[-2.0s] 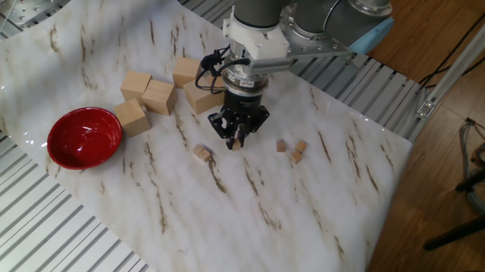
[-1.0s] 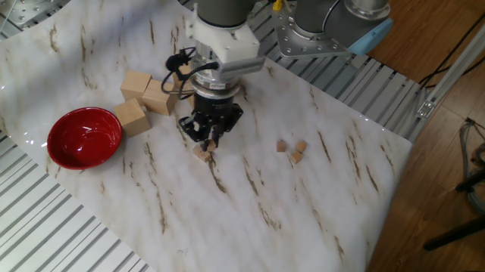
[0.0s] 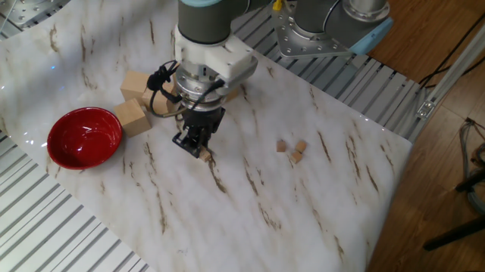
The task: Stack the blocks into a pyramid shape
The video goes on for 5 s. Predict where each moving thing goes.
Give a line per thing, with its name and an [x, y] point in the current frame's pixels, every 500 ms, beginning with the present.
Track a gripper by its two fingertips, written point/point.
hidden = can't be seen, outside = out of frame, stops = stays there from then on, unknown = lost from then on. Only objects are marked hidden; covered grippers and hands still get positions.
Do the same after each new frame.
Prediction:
small wooden cube: [201, 151] [203, 154] [206, 157] [207, 159] [208, 162] [209, 164] [210, 161] stops
gripper: [202, 151]/[199, 154] [206, 153]/[203, 156] [208, 156]/[205, 160] [209, 160]/[206, 163] [209, 162]/[206, 165] [210, 165]/[207, 168] [212, 160]/[208, 164] stops

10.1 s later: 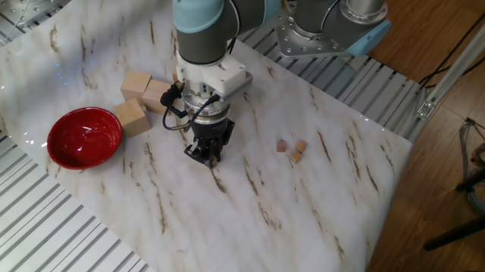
gripper: [217, 160]/[210, 166] [219, 159]/[209, 167] [220, 159]/[209, 169] [221, 157]/[209, 168] [221, 156]/[209, 167] [222, 156]/[209, 167] [223, 157]/[211, 167] [227, 159]/[215, 170] [231, 161]/[219, 170] [228, 157]/[217, 165] [230, 157]/[219, 165]

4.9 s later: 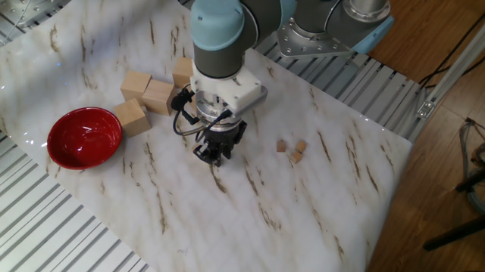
gripper: [228, 156]/[218, 164] [233, 157]/[223, 165] [246, 157]/[233, 163] [255, 155]/[241, 156] [263, 151]/[250, 150] [275, 155]/[262, 152] [281, 152]/[269, 149] [281, 152]/[268, 150] [283, 153]/[270, 151] [283, 154]/[271, 152] [280, 156]/[272, 154]

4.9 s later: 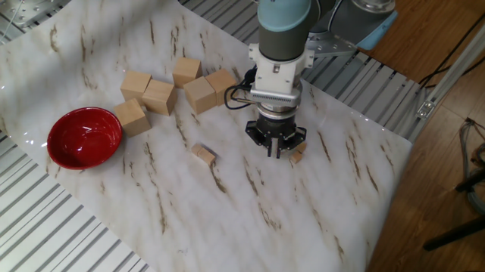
gripper: [281, 155]/[271, 154] [281, 156]/[271, 155] [283, 155]/[268, 153] [282, 146]/[267, 144] [282, 147]/[267, 145] [282, 147]/[267, 145] [279, 143]/[265, 141] [284, 146]/[269, 145] [280, 144]/[266, 143] [287, 147]/[273, 145] [287, 146]/[273, 144]

